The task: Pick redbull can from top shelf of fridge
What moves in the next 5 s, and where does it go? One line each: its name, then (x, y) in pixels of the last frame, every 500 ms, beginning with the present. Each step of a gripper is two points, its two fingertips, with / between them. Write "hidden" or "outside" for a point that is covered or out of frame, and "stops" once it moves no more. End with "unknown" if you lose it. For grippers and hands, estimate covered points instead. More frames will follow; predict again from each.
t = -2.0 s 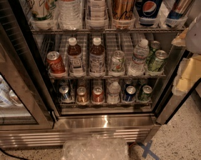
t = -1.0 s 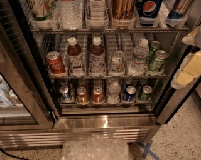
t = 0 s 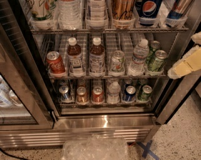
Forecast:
robot gripper with yellow fingers: (171, 74)/(193, 38) (160, 61)/(184, 35) (154, 43)/(180, 28) (152, 40)/(175, 28) (151, 38)/(171, 28) (154, 36)/(172, 27) (158, 30)/(170, 24) (160, 26)/(171, 22) (163, 24)/(173, 21) (166, 23)/(175, 19) (168, 20)/(176, 18)

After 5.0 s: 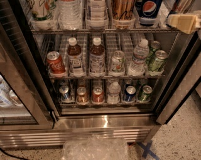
blue and silver Red Bull can: (179, 10) (179, 10) (179, 10) (179, 10) (179, 10) (179, 10) (179, 10) (179, 11) (179, 6) (177, 2) (173, 0)
robot gripper with yellow fingers: (168, 20)/(176, 18) (169, 18)/(178, 15) (173, 13)/(181, 11) (174, 8)/(182, 6) (172, 6)/(181, 5) (171, 6)/(180, 5) (171, 6)/(179, 5) (171, 6)/(179, 5) (171, 3)/(179, 2) (170, 0)/(178, 0) (168, 0)/(176, 0)

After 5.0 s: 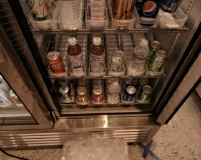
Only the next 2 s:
blue and silver Red Bull can: (173, 0) (180, 4) (183, 5) (169, 15) (150, 33)
robot gripper with yellow fingers: (168, 0)/(176, 0) (172, 0)/(181, 0) (173, 0)/(182, 0) (159, 12)/(170, 7) (139, 36)/(151, 29)

